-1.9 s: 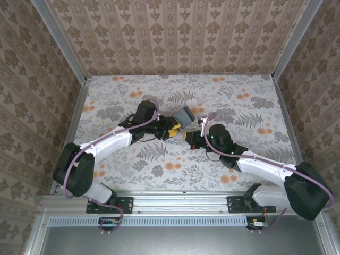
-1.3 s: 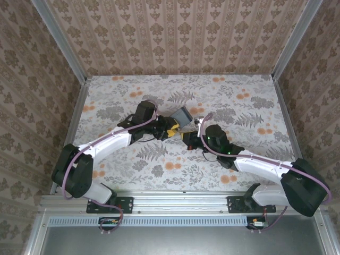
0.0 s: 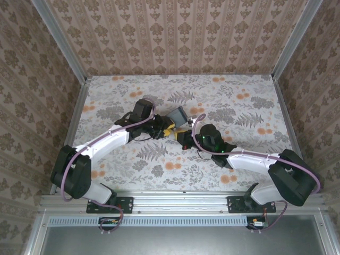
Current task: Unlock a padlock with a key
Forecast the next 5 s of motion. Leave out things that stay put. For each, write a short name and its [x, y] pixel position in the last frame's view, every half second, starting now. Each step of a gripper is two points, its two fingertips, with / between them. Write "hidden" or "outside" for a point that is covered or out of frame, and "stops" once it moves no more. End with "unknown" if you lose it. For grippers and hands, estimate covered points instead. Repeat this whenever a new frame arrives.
robot's right gripper: [174, 133]/[174, 133] [173, 133]/[173, 133] [172, 133]/[172, 133] [171, 128]/[171, 128] [169, 130]/[169, 130] [166, 130]/[166, 130] [169, 127]/[172, 126] [169, 136]/[173, 135] [168, 133]/[171, 132] [170, 136]/[173, 135] [169, 136]/[172, 135]

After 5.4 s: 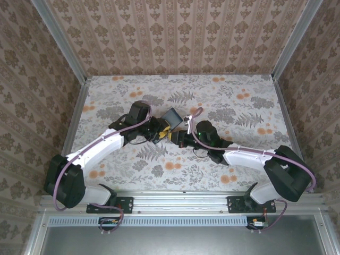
dark blue box: [165, 125] [165, 125] [165, 127] [164, 127] [162, 128] stops
robot's right gripper: [169, 134]/[170, 134] [170, 135]/[170, 135] [171, 135]/[171, 135] [171, 133]/[171, 133] [170, 131]/[171, 131] [179, 135]/[184, 131] [167, 140]/[169, 133] [167, 139]/[168, 134] [166, 138]/[167, 134] [165, 137]/[165, 134] [165, 134]/[165, 134]

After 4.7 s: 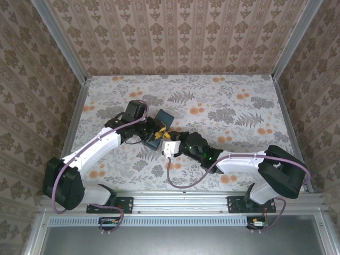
dark blue box: [159, 130] [160, 126] [161, 123] [156, 127] stops
robot's left gripper: [163, 132]/[165, 128] [163, 128]/[165, 124] [165, 125]/[167, 121] [160, 130]/[163, 126] stops
robot's right gripper: [164, 136]/[165, 134] [166, 131]/[166, 131] [169, 129]/[169, 129] [181, 125]/[184, 128] [171, 146]/[173, 140] [162, 139]/[163, 135] [168, 133]/[168, 128] [164, 137]/[164, 132] [162, 137]/[163, 132] [167, 134]/[168, 129] [163, 132]/[163, 128]

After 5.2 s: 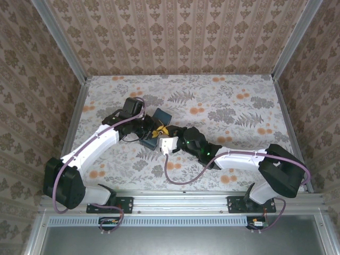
robot's right gripper: [162, 133]/[163, 129] [161, 133]/[162, 130] [160, 135]/[160, 132] [159, 136]/[159, 133] [157, 138]/[156, 135] [155, 150]/[154, 147] [163, 140]/[162, 137] [165, 136]/[165, 131] [165, 133]/[168, 131] stops

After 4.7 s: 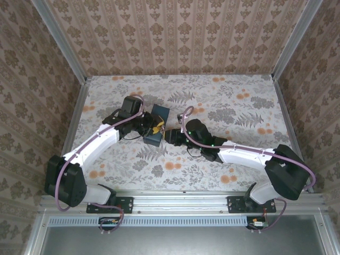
robot's right gripper: [164, 133]/[168, 132] [162, 132]/[166, 131] [163, 128]/[163, 128] [165, 128]/[165, 128] [169, 130]/[169, 130] [185, 117]/[186, 120] [167, 141]/[170, 134] [163, 136]/[164, 130] [164, 137]/[164, 131] [160, 133]/[159, 128] [161, 131]/[161, 126]

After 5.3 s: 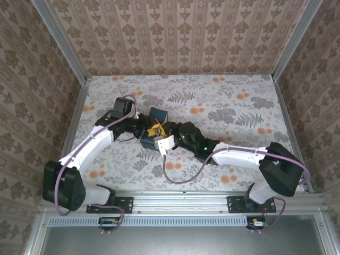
small silver key: [158, 132] [157, 133] [157, 134] [157, 136] [157, 136] [158, 129] [159, 126] [160, 125] [161, 125] [161, 128] [161, 129]
robot's left gripper: [158, 129]/[160, 125] [158, 129]/[159, 125] [157, 130]/[159, 126] [157, 133]/[159, 129] [156, 132]/[158, 128] [157, 125]/[158, 121] [159, 122]/[160, 117] [159, 122]/[160, 118] [161, 124]/[162, 120] stops
robot's right gripper: [161, 130]/[161, 125] [159, 130]/[158, 126] [158, 132]/[157, 128] [157, 135]/[156, 133] [157, 133]/[157, 133] [158, 128]/[158, 128] [161, 119]/[161, 119] [164, 130]/[166, 125] [164, 133]/[164, 127] [161, 130]/[160, 124] [161, 130]/[161, 125]

